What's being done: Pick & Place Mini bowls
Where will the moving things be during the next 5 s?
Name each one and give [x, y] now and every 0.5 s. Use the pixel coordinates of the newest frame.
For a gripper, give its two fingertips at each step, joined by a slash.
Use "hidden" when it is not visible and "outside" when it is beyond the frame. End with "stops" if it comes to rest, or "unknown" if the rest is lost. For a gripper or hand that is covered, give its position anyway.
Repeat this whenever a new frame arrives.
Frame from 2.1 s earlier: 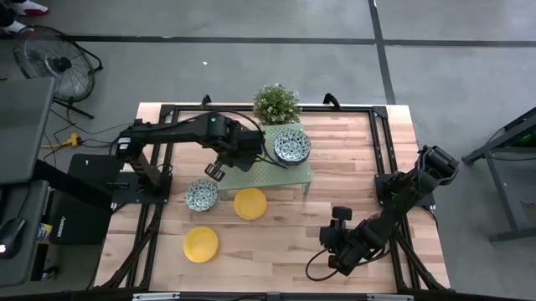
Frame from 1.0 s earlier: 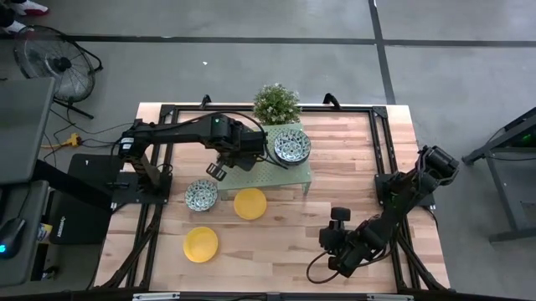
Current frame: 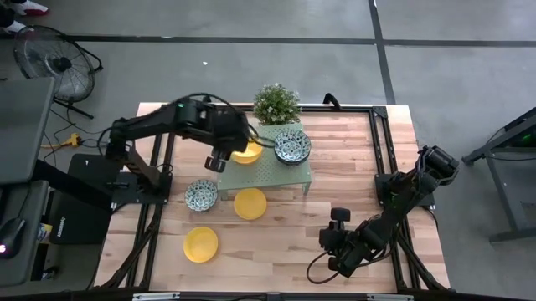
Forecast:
robot's left gripper: [238, 137]/[234, 149] [230, 138]/[233, 150] [219, 139]/[228, 148] [246, 157]/[251, 169] [265, 143]/[269, 156] [248, 133]/[255, 142] [236, 138]/[244, 147] [235, 151]/[241, 162] [226, 205]/[225, 218] [202, 220]/[202, 231] [193, 229]/[195, 239]

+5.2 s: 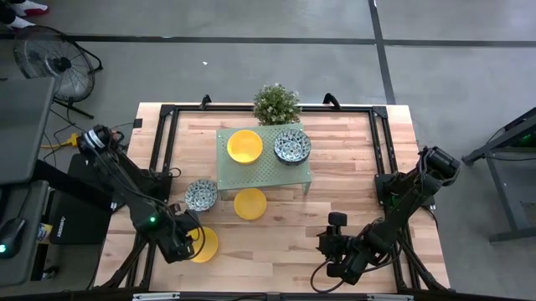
yellow mini bowl: [200, 244] [200, 244] [201, 244] [202, 245] [196, 250] [209, 228] [223, 205] [234, 180] [238, 146] [241, 136] [242, 140]
robot's left gripper: [190, 229]/[193, 239] [189, 229]/[191, 239] [192, 231]/[195, 239] [193, 231]/[195, 237] [194, 235]/[194, 235] [199, 234]/[199, 234] [216, 209]/[216, 209] [235, 154]/[235, 154] [238, 123]/[238, 123] stops

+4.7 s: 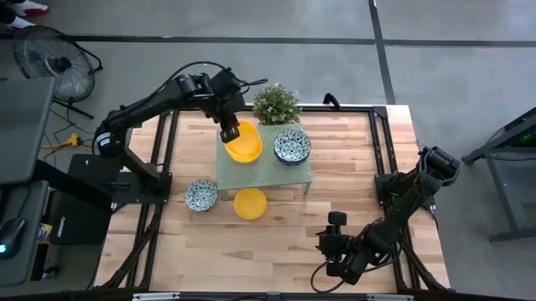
robot's left gripper: [238, 123]/[238, 123] [238, 126]/[238, 126] [241, 130]/[241, 130] [239, 130]/[239, 132] [235, 126]/[236, 132] [232, 122]/[232, 125] [234, 151]/[234, 151] [231, 186]/[231, 186] [242, 213]/[242, 213] [248, 217]/[248, 217] [249, 224]/[249, 224]

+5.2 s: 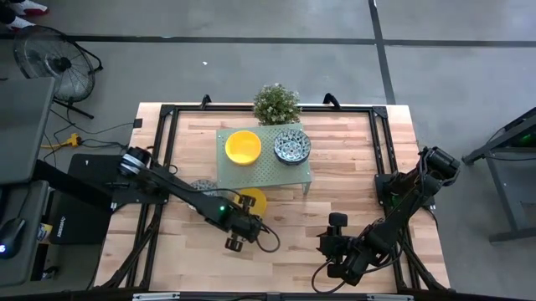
yellow mini bowl: [250, 203] [250, 203] [250, 203] [250, 203] [250, 203] [250, 203] [249, 203] [247, 204] [249, 213] [246, 207] [249, 186]
robot's left gripper: [251, 224]/[251, 224] [253, 219]/[253, 219] [247, 219]/[247, 219] [248, 216]/[247, 221] [248, 214]/[246, 221] [247, 211]/[245, 218] [247, 213]/[245, 220] [246, 217]/[246, 218] [247, 229]/[247, 229] [241, 223]/[241, 223] [245, 203]/[245, 203]

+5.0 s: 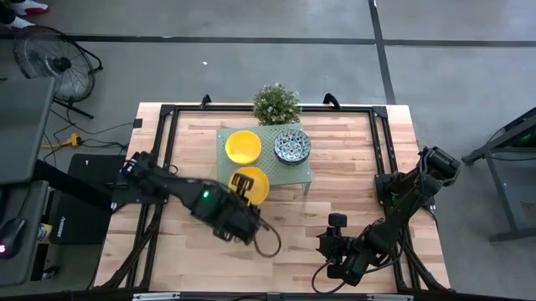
yellow mini bowl: [249, 186] [250, 150] [247, 143] stops
robot's left gripper: [245, 203]/[245, 203] [248, 170]/[248, 170] [246, 160]/[246, 160] [240, 158]/[240, 158] [239, 156]/[239, 156] [239, 153]/[239, 155] [240, 147]/[238, 156] [241, 146]/[239, 155] [243, 143]/[242, 152] [240, 137]/[240, 146] [239, 132]/[239, 140]

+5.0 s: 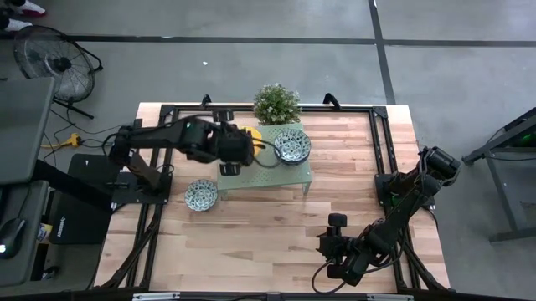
robot's left gripper: [239, 132]/[240, 141] [235, 146]/[235, 146] [238, 142]/[238, 142] [252, 151]/[252, 151] [256, 147]/[256, 147] [243, 140]/[243, 140] [242, 142]/[242, 142] [229, 155]/[229, 155] [206, 193]/[206, 193] [197, 213]/[197, 213] [197, 217]/[197, 217]

